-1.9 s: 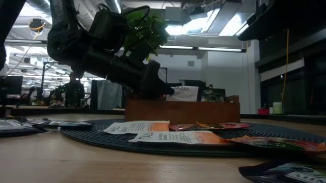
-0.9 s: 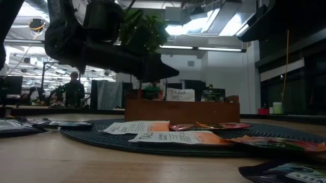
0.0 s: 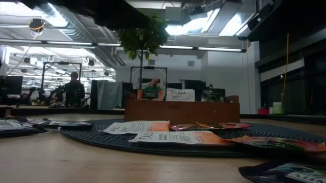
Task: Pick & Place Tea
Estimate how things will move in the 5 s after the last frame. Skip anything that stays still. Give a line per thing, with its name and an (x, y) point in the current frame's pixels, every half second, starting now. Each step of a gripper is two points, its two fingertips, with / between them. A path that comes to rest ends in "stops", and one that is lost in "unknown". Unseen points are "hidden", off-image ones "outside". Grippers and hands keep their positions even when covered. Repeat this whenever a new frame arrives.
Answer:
robot's left gripper: (149, 24)/(149, 22) (119, 35)/(115, 32) (88, 75)/(82, 72) (81, 79)/(75, 76) (68, 86)/(61, 82) (63, 89)/(56, 85) (34, 104)/(29, 101) outside outside outside outside
robot's right gripper: (253, 36)/(251, 37) (251, 33)/(249, 35) (249, 31)/(247, 33) (249, 31)/(247, 33) (249, 31)/(247, 33) (247, 32)/(246, 33) (247, 32)/(246, 33) (250, 36)/(248, 38) (251, 37)/(249, 38) (251, 37)/(249, 38) (254, 36)/(253, 37)

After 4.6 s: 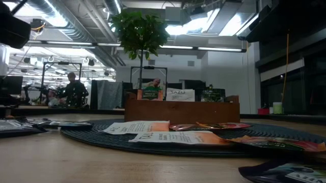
peach-colored tea packet: (9, 119) (9, 119) (9, 119) (9, 119) (9, 119) (9, 119) (15, 119) (20, 119) (39, 117) (48, 109) (66, 83)
robot's left gripper: outside outside outside (2, 97)/(11, 85) (7, 109)/(20, 99) (4, 125)/(20, 116) (10, 125)/(26, 115) (24, 119)/(32, 114) (31, 115)/(31, 115) (39, 107)/(39, 107) (61, 62)/(61, 62)

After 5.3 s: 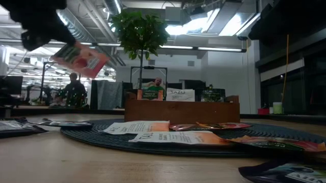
peach-colored tea packet: (80, 60) (101, 55) (121, 49) (134, 59) (145, 73) (148, 85) (148, 94) (147, 89) (146, 88) (145, 92) (144, 96)
robot's left gripper: (75, 42)/(75, 42) (97, 26)/(97, 26) (121, 30)/(121, 30) (142, 40)/(142, 40) (149, 57)/(149, 57) (153, 68)/(153, 68) (152, 77)/(152, 77) (150, 78)/(150, 78) (155, 68)/(155, 68) (152, 79)/(152, 79) (150, 81)/(150, 81)

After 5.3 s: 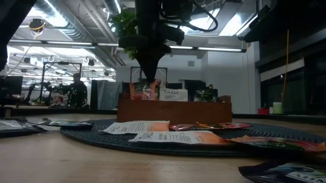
peach-colored tea packet: (144, 99) (142, 102) (141, 104) stops
robot's left gripper: (151, 81)/(151, 81) (151, 81)/(151, 81) (149, 89)/(149, 89) (149, 87)/(149, 87) (150, 87)/(150, 87) (151, 86)/(149, 87) (154, 64)/(152, 65) (149, 35)/(149, 35) (154, 21)/(154, 21) (139, 33)/(139, 32) (118, 41)/(118, 41)
robot's right gripper: (249, 37)/(247, 39) (249, 37)/(247, 39) (249, 38)/(247, 39) (249, 38)/(248, 39) (249, 38)/(248, 39) (249, 38)/(248, 40) (249, 39)/(248, 40) (251, 40)/(250, 41) (251, 43)/(250, 44) (251, 43)/(250, 44) (264, 40)/(262, 42)

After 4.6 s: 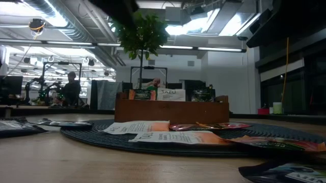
black and green tea packet: (62, 124) (62, 124) (62, 124) (62, 124) (62, 124) (62, 124) (62, 124) (62, 124) (62, 124) (71, 125) (73, 126)
robot's left gripper: (134, 32)/(133, 32) (113, 45)/(113, 45) (106, 45)/(106, 45) (112, 48)/(111, 46) (90, 73)/(90, 63) (49, 101)/(55, 90) (46, 112)/(55, 104) (43, 127)/(52, 119) (43, 129)/(50, 123) (46, 127)/(52, 120) (50, 133)/(55, 124)
robot's right gripper: (252, 43)/(250, 44) (264, 39)/(262, 41) (263, 35)/(260, 37) (263, 35)/(260, 37) (263, 36)/(260, 38) (264, 38)/(261, 39) stops

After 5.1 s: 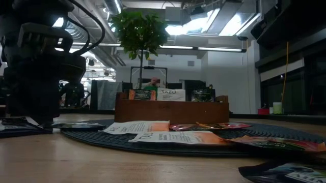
black and green tea packet: (73, 126) (77, 126) (82, 121) (87, 114) (101, 89) (130, 60) (158, 47) (181, 47) (190, 46) stops
robot's left gripper: (51, 132)/(56, 124) (51, 136)/(52, 130) (53, 134)/(53, 134) (67, 113)/(67, 113) (84, 75)/(84, 75) (114, 44)/(114, 44) (137, 45)/(137, 45) (161, 42)/(161, 42) (172, 38)/(172, 38) stops
robot's right gripper: (264, 40)/(261, 42) (264, 40)/(261, 42) (264, 40)/(261, 42) (264, 40)/(261, 42) (255, 31)/(253, 33) outside outside outside (189, 16)/(187, 23) (177, 31)/(177, 36) (175, 34)/(174, 37)

